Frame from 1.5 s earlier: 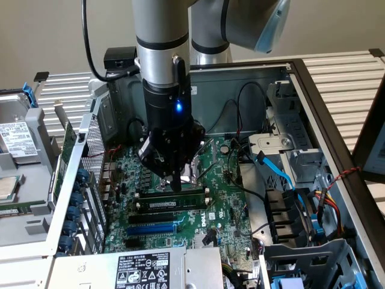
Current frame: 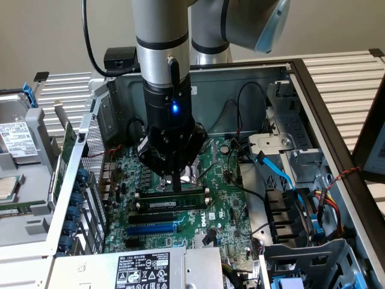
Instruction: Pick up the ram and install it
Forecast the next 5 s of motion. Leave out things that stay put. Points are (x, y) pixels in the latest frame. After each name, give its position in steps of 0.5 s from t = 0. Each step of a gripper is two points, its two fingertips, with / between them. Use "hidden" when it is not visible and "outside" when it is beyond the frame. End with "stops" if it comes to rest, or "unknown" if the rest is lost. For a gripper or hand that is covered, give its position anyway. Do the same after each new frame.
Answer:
black robot gripper: (175, 191)/(179, 191) (175, 192)/(180, 192) (176, 192)/(180, 192) (176, 192)/(180, 192) (177, 192)/(181, 192) (179, 192)/(183, 192) (182, 191)/(186, 191) (185, 191)/(189, 191) (188, 191)/(192, 191) (191, 191)/(196, 191) (192, 191)/(196, 191)

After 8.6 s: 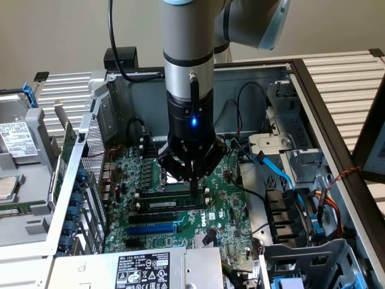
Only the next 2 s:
black robot gripper: (192, 197)/(196, 197) (192, 195)/(195, 195) (191, 192)/(195, 192) (190, 190)/(194, 190) (189, 188)/(194, 188)

